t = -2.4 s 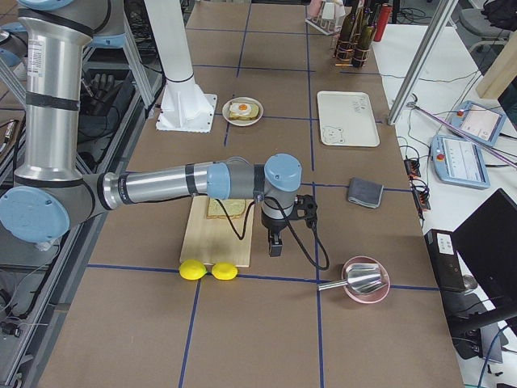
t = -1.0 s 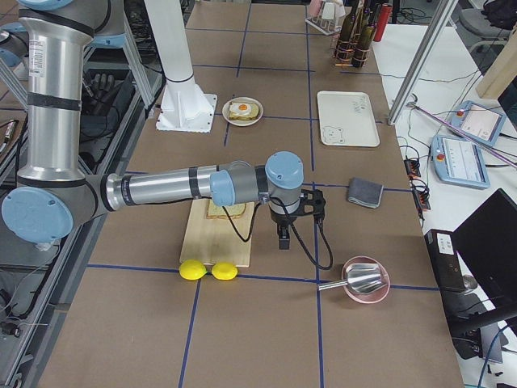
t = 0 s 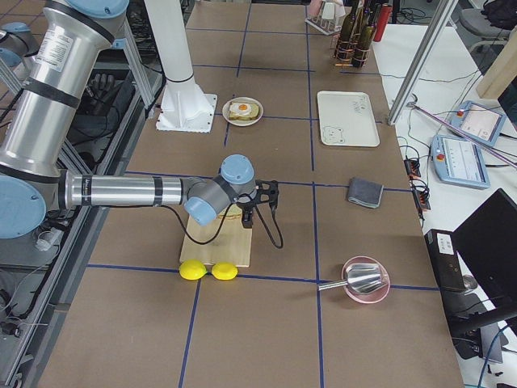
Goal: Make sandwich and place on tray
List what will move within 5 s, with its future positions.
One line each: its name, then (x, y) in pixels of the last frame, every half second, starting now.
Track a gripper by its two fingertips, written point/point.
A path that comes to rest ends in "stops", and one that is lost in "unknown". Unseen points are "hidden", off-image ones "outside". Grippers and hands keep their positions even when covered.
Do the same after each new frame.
plain bread slice: (226, 207) (226, 207) (226, 207) (226, 207) (226, 202) (226, 197) (226, 191) (232, 162) (238, 132) (243, 104) (241, 102)
robot's right gripper: (252, 201)/(250, 224) (239, 204)/(236, 224) (232, 204)/(229, 222) (228, 209)/(226, 222) (226, 214)/(226, 217) (227, 211)/(226, 213) (228, 195)/(228, 197) (244, 147)/(244, 149) (245, 118)/(245, 119) (240, 114)/(240, 115) (240, 113)/(239, 114)

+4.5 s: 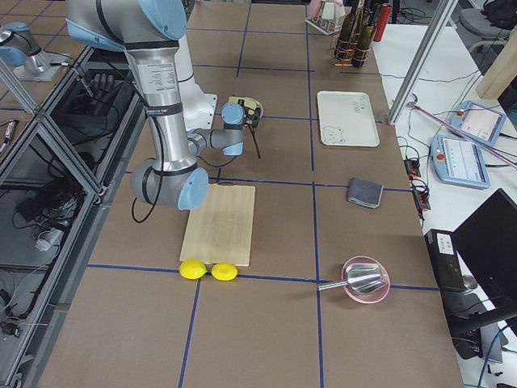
robot's left gripper: outside/(289, 1) outside/(289, 1) (294, 0)/(289, 4) (291, 20)/(287, 23) (270, 47)/(269, 49) (250, 72)/(250, 74) (250, 90)/(250, 94) (245, 95)/(246, 98) (242, 97)/(242, 99) (239, 99)/(239, 100) (237, 100)/(237, 102)
robot's right gripper: (240, 114)/(240, 115) (239, 113)/(239, 114) (243, 107)/(241, 116) (253, 102)/(249, 120) (272, 123)/(266, 143) (276, 136)/(270, 157) stops

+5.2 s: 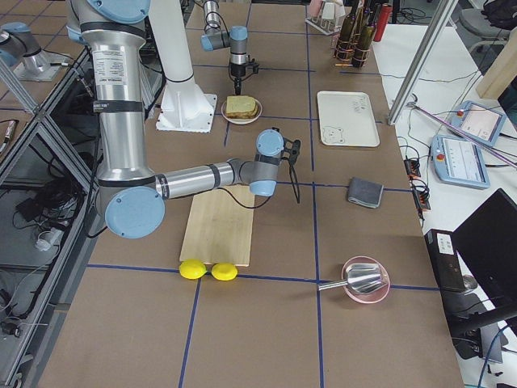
plain bread slice: (241, 104) (239, 104) (248, 106) (279, 104) (310, 102) (332, 105) (349, 109) stops
round white plate: (242, 110) (241, 110) (248, 112) (279, 109) (309, 107) (331, 111) (347, 115) stops
bread slice with fried egg: (242, 109) (241, 109) (248, 111) (279, 108) (309, 106) (331, 110) (347, 114) stops
robot's left gripper: (237, 101)/(237, 102) (236, 101)/(236, 102) (237, 101)/(237, 101) (257, 99)/(258, 99) (291, 102)/(292, 102) (318, 109)/(319, 109) (326, 113)/(327, 113) (326, 113)/(328, 113) (317, 104)/(321, 104) (296, 80)/(299, 80) (290, 50)/(290, 52)
robot's right gripper: (274, 139)/(268, 159) (274, 138)/(268, 159) (272, 138)/(266, 159) (273, 140)/(267, 162) (271, 145)/(265, 167) (270, 146)/(264, 168) (270, 147)/(264, 168) (270, 147)/(263, 169) (275, 150)/(268, 171) (288, 164)/(281, 187) (292, 191)/(291, 216)

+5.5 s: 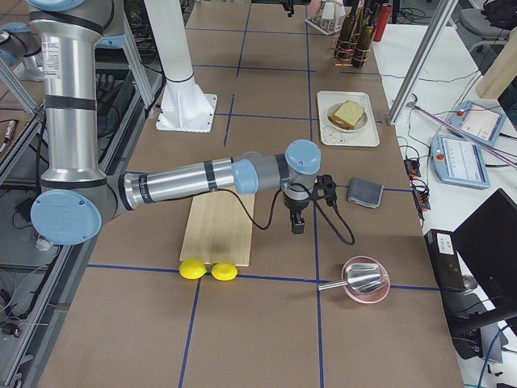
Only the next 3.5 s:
robot's left gripper: (291, 16)/(289, 19) outside outside outside outside stops
robot's right gripper: (290, 205)/(295, 230) (279, 206)/(286, 233) (276, 206)/(283, 233) (278, 204)/(283, 230) (277, 203)/(283, 230) (278, 208)/(284, 235) (283, 221)/(290, 248) (279, 221)/(286, 248)

